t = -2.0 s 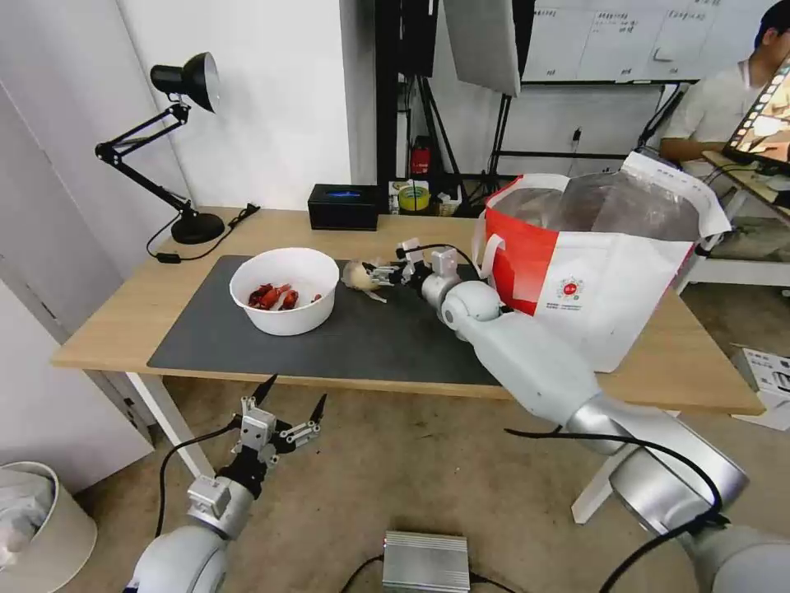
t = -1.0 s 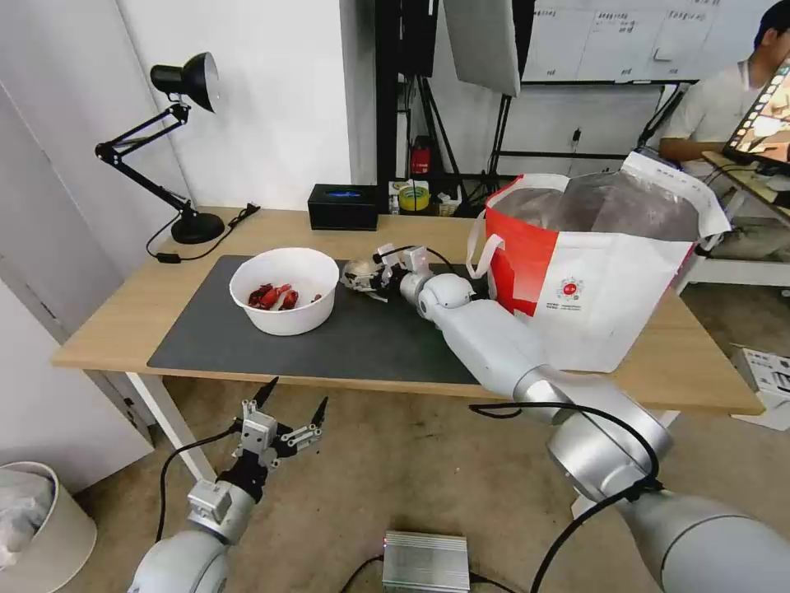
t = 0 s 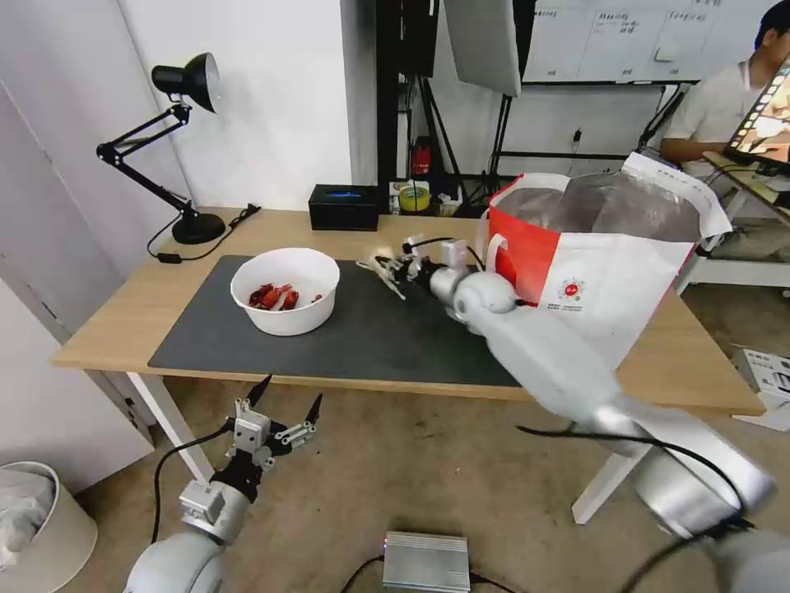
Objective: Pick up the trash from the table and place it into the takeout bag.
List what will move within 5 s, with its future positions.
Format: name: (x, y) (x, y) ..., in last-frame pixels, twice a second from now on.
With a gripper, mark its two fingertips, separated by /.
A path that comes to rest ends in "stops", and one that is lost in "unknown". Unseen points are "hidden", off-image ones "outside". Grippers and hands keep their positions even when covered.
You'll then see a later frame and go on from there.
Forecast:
crumpled plastic glove: (384, 266) (408, 271) (494, 220) (587, 176) (578, 187) hidden hidden hidden hidden hidden hidden
robot's left gripper: (267, 377)/(321, 396) (279, 380)/(331, 399) (279, 383)/(332, 402) (282, 385)/(335, 404) (284, 385)/(336, 404) (284, 385)/(337, 404) (279, 383)/(332, 402) (271, 383)/(325, 401) (274, 386)/(328, 404) (270, 385)/(324, 403) (224, 311)/(280, 327)
robot's right gripper: (386, 260)/(381, 262) (398, 287)/(396, 288) (547, 150)/(544, 151) (588, 180)/(586, 181) (598, 181)/(565, 185) (612, 191)/(552, 198) (552, 188)/(495, 201) (529, 278)/(469, 294) (534, 358)/(477, 369) (535, 379)/(477, 388) (534, 378)/(477, 387)

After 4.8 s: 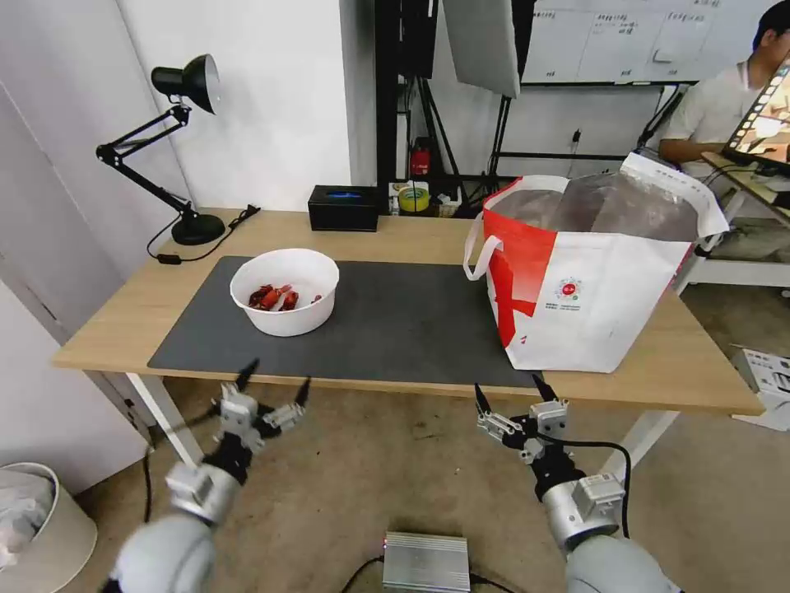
white bowl of crayfish shells: (285, 290) (285, 290) (285, 290) (285, 290) (285, 290) (284, 290) (286, 299) (300, 283) (339, 220) (396, 167) (489, 130)
robot's left gripper: (253, 359)/(307, 376) (191, 259)/(243, 268) (176, 258)/(223, 253) (207, 275)/(249, 268) (214, 289)/(257, 286) (218, 296)/(254, 294) (238, 290)/(247, 289) (259, 252)/(259, 252) (294, 184)/(294, 184) (352, 134)/(352, 133) (426, 100)/(427, 100)

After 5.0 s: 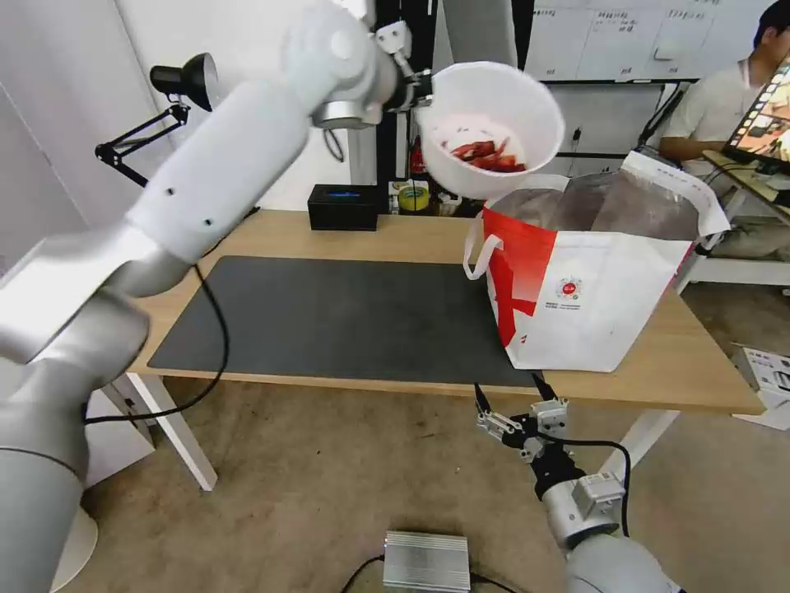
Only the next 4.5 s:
white bowl of crayfish shells: (489, 130) (537, 149) (564, 171) (575, 195) (550, 241) hidden hidden hidden hidden hidden
robot's left gripper: (426, 100)/(427, 100) (493, 114)/(493, 114) (507, 138)/(507, 138) (524, 162)/(524, 162) (523, 176)/(547, 180) (474, 141)/(529, 148) (377, 175)/(428, 181) (287, 227)/(335, 231) (232, 291)/(286, 296) (218, 362)/(273, 366)

